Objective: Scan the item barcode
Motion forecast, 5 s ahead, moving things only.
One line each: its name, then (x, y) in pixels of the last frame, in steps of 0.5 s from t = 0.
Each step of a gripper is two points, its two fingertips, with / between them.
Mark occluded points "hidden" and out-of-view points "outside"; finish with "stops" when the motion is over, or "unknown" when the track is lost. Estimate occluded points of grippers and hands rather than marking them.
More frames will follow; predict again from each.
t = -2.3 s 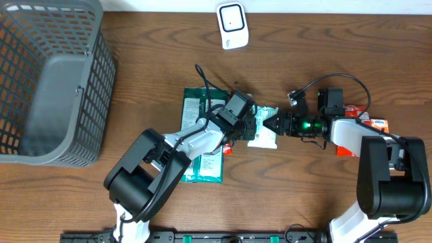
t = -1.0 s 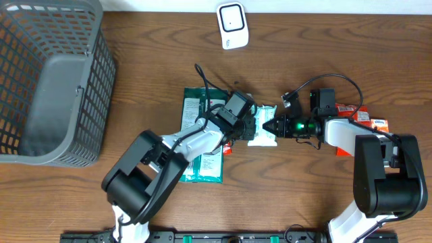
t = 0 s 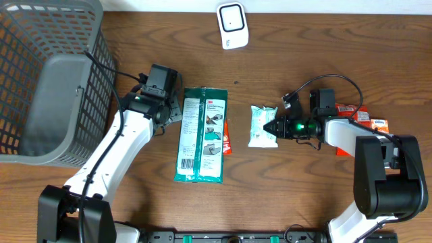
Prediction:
small mint-green wipes packet: (263, 126) (264, 127) (273, 127) (286, 78) (300, 28) (273, 15) hidden (226, 6) (221, 6) (215, 6) (212, 7)
robot's right gripper: (266, 128)/(266, 128) (266, 128)/(266, 128) (276, 126)/(276, 126) (305, 87)/(305, 87) (300, 31)/(300, 31) (251, 9)/(251, 9) (232, 8)/(232, 8) (227, 3)/(227, 3) (223, 20)/(223, 19) (220, 26)/(220, 26) (225, 4)/(225, 4)

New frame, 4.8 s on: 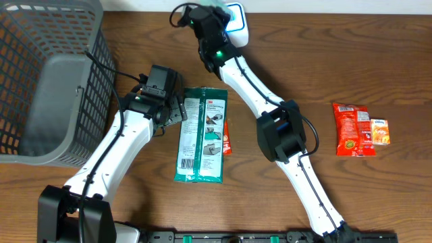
small mint-green wipes packet: (212, 7) hidden hidden hidden (315, 105) (317, 115) (316, 117) stops
robot's right gripper: (221, 9)/(221, 8) (228, 9)/(228, 9) (257, 29)/(257, 29) (297, 72)/(297, 72) (315, 109)/(315, 109) (307, 113)/(336, 113) (295, 111)/(323, 112) (292, 107)/(322, 107) (286, 106)/(286, 106) (289, 113)/(289, 113) (279, 115)/(285, 115)

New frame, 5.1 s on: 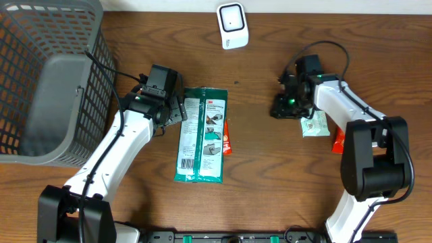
robot's left gripper: (151, 115)/(178, 109) (151, 115)/(178, 109) (151, 115)/(178, 109) (151, 116)/(177, 111) (161, 116)/(166, 116) (160, 128)/(165, 128) (167, 134)/(173, 133) (175, 135)/(180, 135) stops
robot's right gripper: (267, 113)/(277, 114) (229, 119)/(247, 118) (207, 129)/(229, 125) (206, 129)/(229, 125) (206, 128)/(229, 125) (208, 129)/(227, 129) (211, 134)/(227, 134) (208, 137)/(219, 137) (204, 137)/(212, 137) (199, 139)/(207, 137) (191, 143)/(201, 140)

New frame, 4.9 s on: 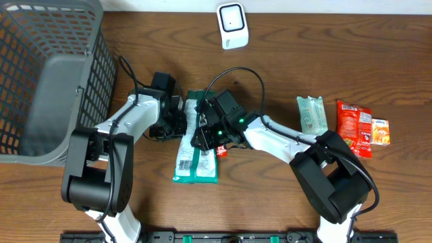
large green 3M gloves pack: (199, 136) (202, 136) (205, 134) (216, 127) (237, 116) (250, 113) (257, 113) (263, 112) (264, 111) stops
robot's left gripper: (177, 136)/(182, 136) (177, 136)/(182, 136) (177, 137)/(185, 136) (172, 125)/(188, 125) (163, 126)/(188, 126) (162, 125)/(187, 123) (156, 126)/(181, 121) (133, 126)/(157, 115) stops
robot's right gripper: (191, 143)/(201, 140) (192, 143)/(202, 140) (198, 142)/(198, 142) (202, 133)/(202, 133) (234, 122)/(234, 122) (251, 121)/(251, 121) (259, 119)/(259, 119) (262, 122)/(262, 122) (263, 120)/(263, 120) stops

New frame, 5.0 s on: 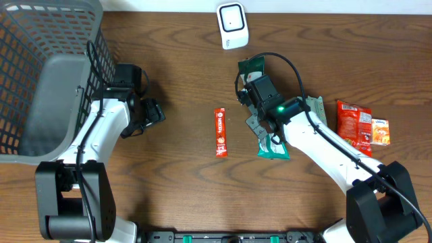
large green 3M gloves pack: (263, 108) (263, 107) (261, 87) (258, 67) (250, 49) (253, 31) (257, 19) (256, 16) (254, 14) (253, 9) (231, 14)
robot's right gripper: (262, 117)/(262, 117) (262, 117)/(262, 117) (262, 108)/(262, 108) (262, 81)/(262, 81) (261, 61)/(261, 61) (255, 21)/(255, 21) (254, 17)/(254, 17) (252, 16)/(252, 16) (248, 14)/(248, 14) (252, 4)/(252, 4) outside

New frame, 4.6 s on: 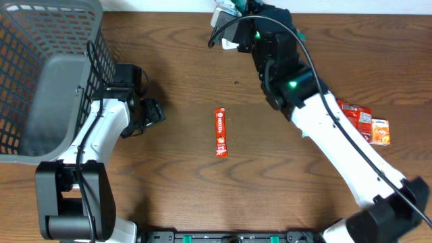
large green 3M gloves pack: (253, 8) (225, 15) (208, 22) (208, 27) (221, 14) hidden (342, 76) (334, 91) (325, 104) (321, 111) (319, 113)
robot's right gripper: (249, 3)/(249, 3) (225, 3)/(225, 3) (215, 27)/(215, 27) (215, 29)/(215, 29) (233, 9)/(233, 9) (282, 2)/(282, 2) (329, 82)/(329, 82) (324, 102)/(324, 102) (318, 112)/(318, 112) (314, 117)/(345, 110) (285, 100)/(314, 101)

